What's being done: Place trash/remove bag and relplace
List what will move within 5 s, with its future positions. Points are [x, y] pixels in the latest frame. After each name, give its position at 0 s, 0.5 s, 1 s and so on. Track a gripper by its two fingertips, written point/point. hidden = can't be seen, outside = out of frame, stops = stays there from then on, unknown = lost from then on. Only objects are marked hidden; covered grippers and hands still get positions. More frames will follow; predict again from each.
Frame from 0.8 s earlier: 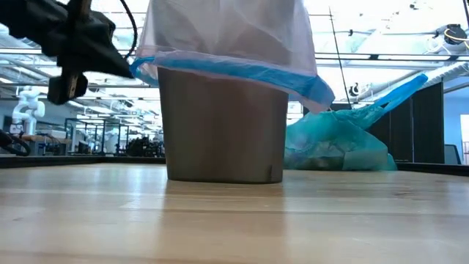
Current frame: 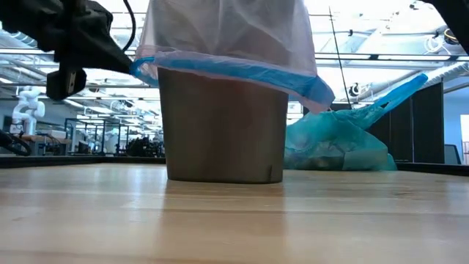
translucent pink trash bag with blue drawstring: [232, 44] [237, 45] [235, 45] [234, 45] [239, 47] [240, 48] [240, 49] [241, 51] stops
robot's left gripper: [137, 65]/[137, 65] [138, 78]/[138, 78] [147, 49]/[147, 49] [157, 60]/[157, 60] [165, 96]/[165, 96] [164, 97]/[164, 97] [163, 100]/[163, 100] [165, 105]/[165, 105] [166, 96]/[166, 96] [157, 22]/[157, 22] [143, 17]/[143, 17]
robot's right gripper: [208, 67]/[208, 67] [221, 93]/[221, 93] [218, 119]/[218, 119] [209, 116]/[209, 116] [213, 128]/[213, 128] [222, 117]/[222, 117] [225, 57]/[225, 57] [267, 79]/[267, 79] [264, 44]/[264, 44] outside outside

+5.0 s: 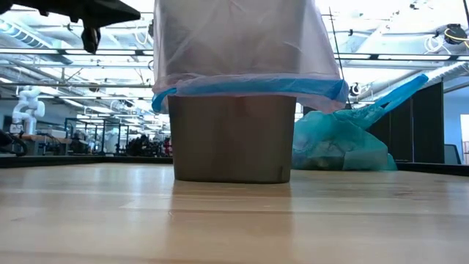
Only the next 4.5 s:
robot's left gripper: [143, 17]/[143, 17] [152, 43]/[152, 43] [146, 60]/[146, 60] [142, 85]/[142, 85] [124, 74]/[124, 74] [125, 87]/[125, 87] stops
robot's right gripper: outside outside [355, 43]/[355, 43] [358, 82]/[358, 82] stops

